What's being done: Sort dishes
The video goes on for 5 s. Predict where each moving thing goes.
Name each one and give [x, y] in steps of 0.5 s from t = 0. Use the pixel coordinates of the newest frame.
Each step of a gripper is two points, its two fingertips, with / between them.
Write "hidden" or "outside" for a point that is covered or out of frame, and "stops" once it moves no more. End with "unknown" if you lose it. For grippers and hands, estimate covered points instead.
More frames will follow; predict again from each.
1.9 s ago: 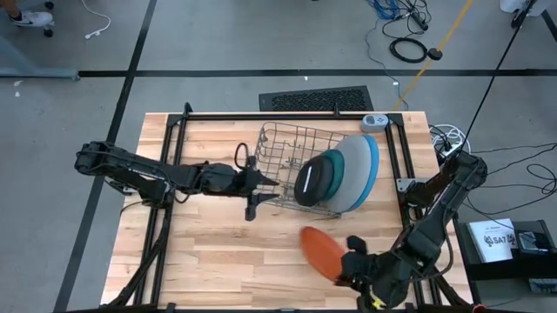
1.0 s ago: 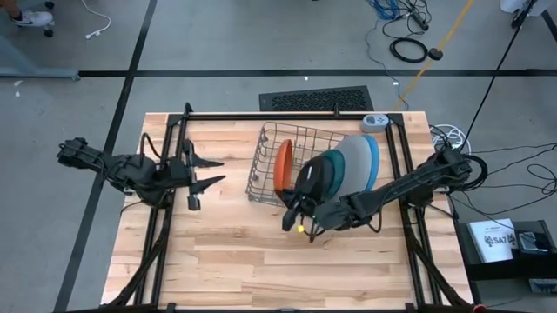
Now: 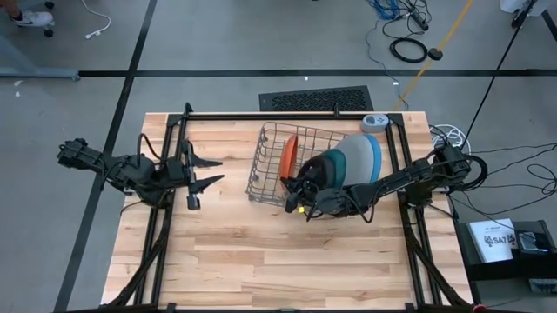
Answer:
orange plate: [288, 163] [287, 163] [287, 170] [286, 164] [279, 163] [278, 164] [279, 163] [285, 163] [299, 165] [313, 169] [312, 170]
robot's left gripper: [223, 164]/[225, 175] [224, 166]/[225, 178] [224, 167]/[225, 179] [224, 169]/[225, 180] [224, 170]/[225, 182] [241, 170]/[243, 180] [251, 156]/[254, 165] [264, 154]/[267, 163] [286, 162]/[287, 171] [286, 163]/[286, 173] [275, 163]/[276, 172]
robot's right gripper: [282, 177]/[282, 176] [280, 176]/[284, 173] [277, 173]/[284, 168] [281, 173]/[288, 168] [287, 173]/[294, 168] [286, 176]/[293, 170] [294, 178]/[300, 170] [298, 182]/[305, 172] [298, 183]/[304, 173] [304, 179]/[311, 170] [305, 187]/[311, 178]

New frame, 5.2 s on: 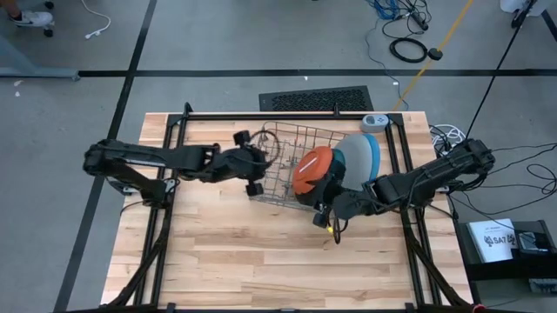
orange plate: [312, 170] [312, 170] [311, 170] [309, 171] [307, 173] [306, 176] [307, 177] [306, 177] [303, 179] [298, 183] [305, 195]
wire dish rack: [304, 169] [304, 169] [304, 169] [303, 169] [302, 169] [301, 171] [301, 171] [301, 171] [300, 174] [297, 180] [307, 201]
black plate: [314, 181] [314, 181] [314, 181] [314, 181] [313, 182] [312, 184] [312, 184] [312, 184] [310, 187] [305, 195] [316, 215]
teal plate: [327, 176] [327, 176] [327, 176] hidden hidden hidden hidden hidden hidden [319, 190] [332, 213]
grey plate: [346, 174] [346, 174] [347, 174] [348, 173] [346, 174] [344, 177] [344, 177] [344, 177] [342, 181] [338, 193] [352, 217]
pale mint plate: [351, 174] [351, 174] [351, 174] [353, 173] [350, 174] [348, 177] [348, 177] [348, 177] [346, 181] [342, 193] [357, 218]
blue plate: [356, 173] [356, 173] [356, 173] [358, 172] [355, 174] [353, 176] [353, 176] [353, 176] [352, 181] [347, 193] [363, 218]
robot's left gripper: [270, 155]/[272, 165] [242, 142]/[246, 152] [239, 143]/[243, 153] stops
robot's right gripper: [302, 192]/[305, 182] [322, 174]/[322, 164] [332, 169]/[330, 160] [328, 161]/[324, 154] [321, 156]/[321, 156] [317, 156]/[317, 156] [326, 171]/[325, 170] [324, 174]/[317, 164] [316, 172]/[311, 166] [310, 167]/[309, 166] [311, 172]/[311, 172]

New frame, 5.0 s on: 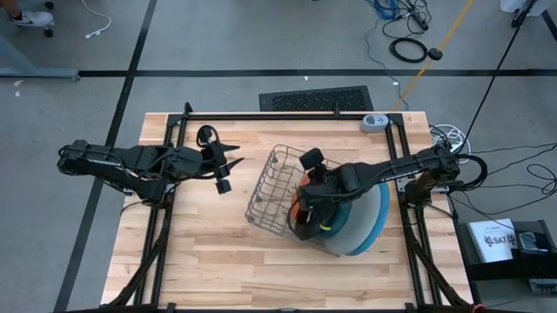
orange plate: [305, 195] [304, 198] [304, 201] [303, 204] [301, 207] [300, 207] [297, 208] [299, 207] [301, 205] [304, 205] [306, 204]
robot's left gripper: [241, 147]/[244, 157] [241, 148]/[245, 158] [241, 148]/[245, 159] [279, 173]/[279, 183] [297, 181]/[296, 191] [296, 181]/[295, 192] [295, 184]/[294, 195] [295, 185]/[293, 196] [297, 188]/[295, 198] stops
robot's right gripper: [311, 172]/[311, 172] [311, 174]/[311, 174] [310, 175]/[310, 175] [306, 177]/[306, 177] [302, 178]/[302, 178] [297, 178]/[297, 178] [302, 184]/[302, 184] [308, 189]/[308, 189] [311, 187]/[311, 187] [315, 183]/[315, 183] [318, 184]/[318, 184]

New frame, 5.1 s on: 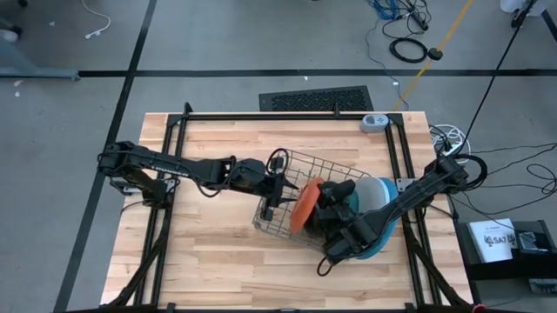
robot's left gripper: [298, 189]/[296, 199] [298, 189]/[296, 199] [298, 191]/[296, 201] [300, 193]/[297, 203] [302, 202]/[299, 212] stops
robot's right gripper: [317, 184]/[317, 184] [317, 182]/[317, 182] [319, 182]/[319, 182] [320, 180]/[320, 180] [320, 184]/[320, 184] [317, 190]/[318, 187] [316, 199]/[317, 188] [315, 202]/[316, 190] [324, 207]/[325, 193] [326, 211]/[329, 195] [329, 216]/[331, 200]

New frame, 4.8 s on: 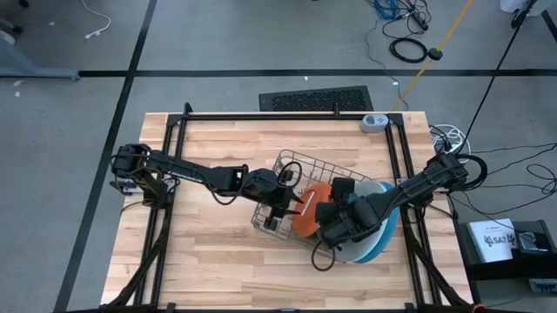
grey plate: [357, 221] [359, 230] stops
pale mint plate: [362, 222] [365, 232] stops
blue plate: [370, 223] [372, 234] stops
robot's left gripper: [303, 203]/[300, 213] [303, 203]/[300, 213] [310, 213]/[307, 222] [317, 218]/[313, 227] [316, 218]/[312, 227] [313, 217]/[309, 226] [314, 211]/[310, 221] [302, 194]/[299, 205] [249, 169]/[249, 169] [228, 165]/[228, 165] [215, 166]/[215, 166]
robot's right gripper: [327, 214]/[329, 198] [329, 222]/[330, 205] [327, 220]/[329, 202] [331, 221]/[332, 203] [338, 226]/[336, 208] [345, 224]/[344, 206] [317, 212]/[317, 194] [313, 211]/[315, 205] [303, 242]/[303, 242] [300, 219]/[300, 219] [367, 178]/[367, 178]

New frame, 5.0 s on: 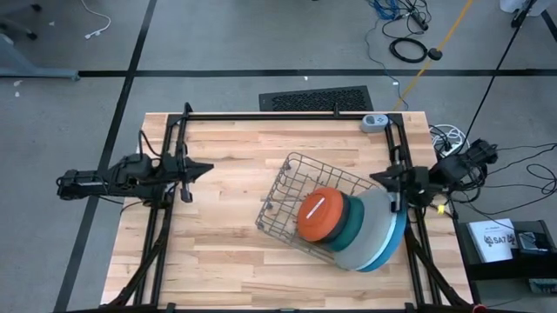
orange plate: [319, 214] [319, 222] stops
wire dish rack: [319, 211] [320, 217] [320, 217] [320, 220] stops
black plate: [328, 218] [326, 226] [326, 226] [325, 229] stops
teal plate: [342, 223] [339, 234] [339, 234] [337, 238] stops
grey plate: [363, 230] [356, 243] [356, 243] [354, 247] stops
pale mint plate: [368, 230] [364, 246] [364, 246] [362, 252] [360, 257] stops
blue plate: [376, 232] [372, 249] [372, 249] [371, 255] [370, 260] stops
robot's right gripper: [367, 178]/[367, 178] [381, 160]/[381, 160] [370, 163]/[370, 163] [356, 183]/[356, 183] stops

